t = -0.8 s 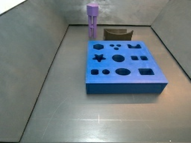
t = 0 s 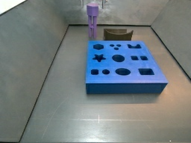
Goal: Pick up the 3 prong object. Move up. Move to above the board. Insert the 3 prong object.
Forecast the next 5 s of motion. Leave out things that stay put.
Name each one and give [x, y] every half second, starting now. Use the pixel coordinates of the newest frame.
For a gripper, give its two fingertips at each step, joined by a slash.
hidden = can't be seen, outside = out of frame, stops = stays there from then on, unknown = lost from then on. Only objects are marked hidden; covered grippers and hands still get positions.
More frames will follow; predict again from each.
purple three-prong peg: [93, 19] [93, 19] [92, 18] [92, 17] [92, 14] [93, 8] [95, 5] [96, 2] [96, 2] [95, 4] [94, 5]
gripper: [102, 8]/[85, 8] [101, 14]/[84, 13] [97, 14]/[89, 13] [96, 13]/[89, 13] [96, 10]/[88, 10] [96, 1]/[88, 1] outside outside outside outside outside

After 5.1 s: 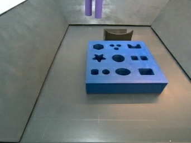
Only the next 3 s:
purple three-prong peg: [94, 5] [105, 7] [115, 13] [116, 18] [117, 22] [118, 28] [117, 35]
gripper: outside outside outside [123, 12]/[113, 10] [125, 17]/[114, 15] [124, 22]/[114, 20] [123, 33]/[113, 30]

